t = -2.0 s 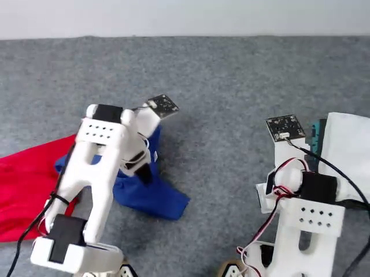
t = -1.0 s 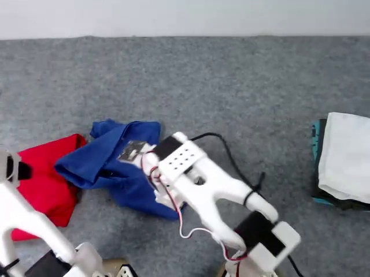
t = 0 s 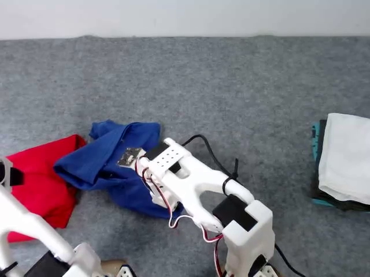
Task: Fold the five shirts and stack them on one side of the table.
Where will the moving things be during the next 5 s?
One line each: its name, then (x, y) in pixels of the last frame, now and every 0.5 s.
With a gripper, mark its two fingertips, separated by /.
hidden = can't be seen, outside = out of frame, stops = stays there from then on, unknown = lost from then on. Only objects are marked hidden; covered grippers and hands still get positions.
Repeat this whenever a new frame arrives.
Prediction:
blue printed T-shirt: (125, 168) (134, 156) (196, 160) (235, 139) (205, 101) (173, 87) (181, 88) (185, 92) (179, 103) (182, 121) (197, 130)
left gripper: (21, 182)/(24, 177) (23, 180)/(27, 175) (57, 177)/(61, 172) (77, 175)/(82, 171) (70, 179)/(74, 174) (60, 180)/(65, 175) (62, 177)/(66, 172) (70, 174)/(74, 169) (77, 172)/(81, 167) (87, 169)/(92, 163) (118, 155)/(124, 149)
right gripper: (175, 213)/(178, 210) (195, 168)/(199, 165) (245, 126)/(249, 123) (273, 62)/(279, 58) outside outside outside outside outside (226, 84)/(230, 79) (271, 115)/(273, 110)

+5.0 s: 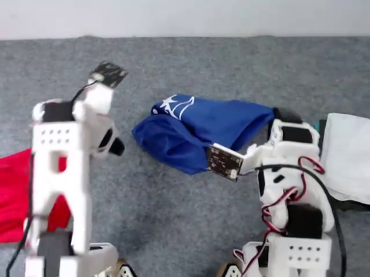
blue printed T-shirt: (197, 130) (198, 134) (198, 134) (191, 128) (184, 121) (182, 105) (175, 80) (190, 96) (202, 118) (202, 176) (192, 160)
left gripper: (118, 155)/(124, 149) (145, 132)/(155, 132) (145, 136)/(156, 136) (122, 114)/(130, 113) (100, 91)/(105, 90) (73, 81)/(77, 80) (26, 40)/(31, 38) (17, 37)/(22, 33) (17, 69)/(21, 65) (0, 120)/(6, 119) (67, 101)/(72, 99)
right gripper: (271, 115)/(273, 110) (271, 132)/(274, 128) (271, 132)/(274, 128) (282, 126)/(285, 121) (292, 120)/(296, 115) (319, 62)/(324, 56) (333, 10)/(340, 8) (347, 4)/(355, 1) (358, 38)/(367, 32) (363, 130)/(369, 126) (306, 67)/(311, 62)

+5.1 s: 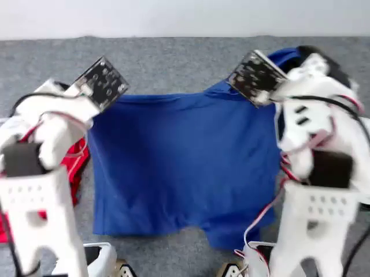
blue printed T-shirt: (190, 157) (187, 139) (185, 126) (185, 136) (185, 155) (184, 159) (184, 162) stops
left gripper: (81, 97)/(85, 95) (86, 65)/(90, 63) (91, 55)/(95, 53) (96, 85)/(100, 84) (102, 130)/(105, 128) (100, 154)/(104, 152) (97, 167)/(101, 165) (94, 172)/(98, 170) (90, 180)/(96, 178) (79, 179)/(89, 171) (79, 174)/(89, 165)
right gripper: (295, 54)/(299, 49) (278, 36)/(283, 30) (269, 22)/(274, 17) (265, 47)/(270, 43) (261, 97)/(266, 93) (259, 146)/(264, 144) (257, 187)/(262, 185) (259, 203)/(264, 202) (260, 210)/(265, 209) (259, 206)/(268, 204) (274, 203)/(285, 201)

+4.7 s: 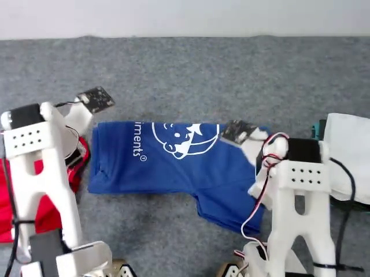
left gripper: (73, 175)/(85, 164) (83, 174)/(92, 167) (92, 172)/(100, 169) (92, 175)/(99, 174) (95, 169)/(102, 166) (136, 174)/(142, 174) (203, 205)/(207, 210) (220, 214)/(221, 226) (223, 219)/(223, 232) (227, 219)/(228, 223) (236, 203)/(237, 207)
right gripper: (259, 203)/(271, 200) (284, 204)/(295, 201) (308, 204)/(320, 202) (318, 205)/(330, 203) (320, 205)/(332, 203) (324, 207)/(335, 205) (326, 208)/(338, 207) stops

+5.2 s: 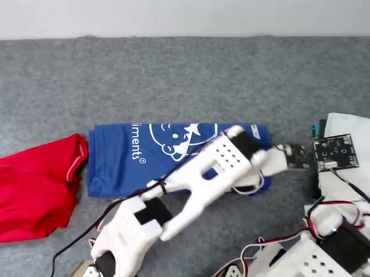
left gripper: (238, 187)/(239, 190) (225, 178)/(227, 181) (205, 163)/(210, 167) (205, 158)/(215, 163) (200, 169)/(208, 174) (195, 176)/(201, 180) (191, 165)/(197, 169) (178, 146)/(186, 149) (117, 125)/(126, 121) (106, 142)/(121, 141) (96, 160)/(117, 162)

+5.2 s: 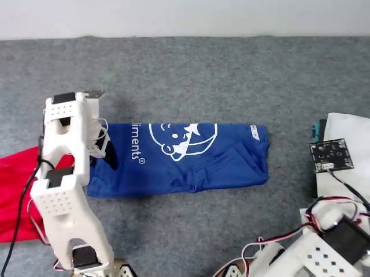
blue printed T-shirt: (177, 158) (181, 157) (187, 156) (193, 155) (211, 151) (219, 151) (219, 156) stops
left gripper: (92, 166)/(115, 169) (104, 162)/(123, 164) (126, 152)/(137, 154) (147, 141)/(152, 143) (196, 141)/(199, 144) (227, 149)/(230, 152) (233, 149)/(245, 157) (184, 139)/(195, 136) (215, 174)/(222, 177) (234, 188)/(240, 192) (173, 145)/(181, 147)
right gripper: (321, 212)/(333, 210) (321, 212)/(333, 210) (321, 212)/(333, 210) (321, 212)/(333, 210) (321, 212)/(333, 210) (321, 212)/(333, 210) (321, 212)/(333, 210) (321, 212)/(333, 210) (321, 212)/(333, 210) (321, 212)/(333, 210) (315, 208)/(327, 206)

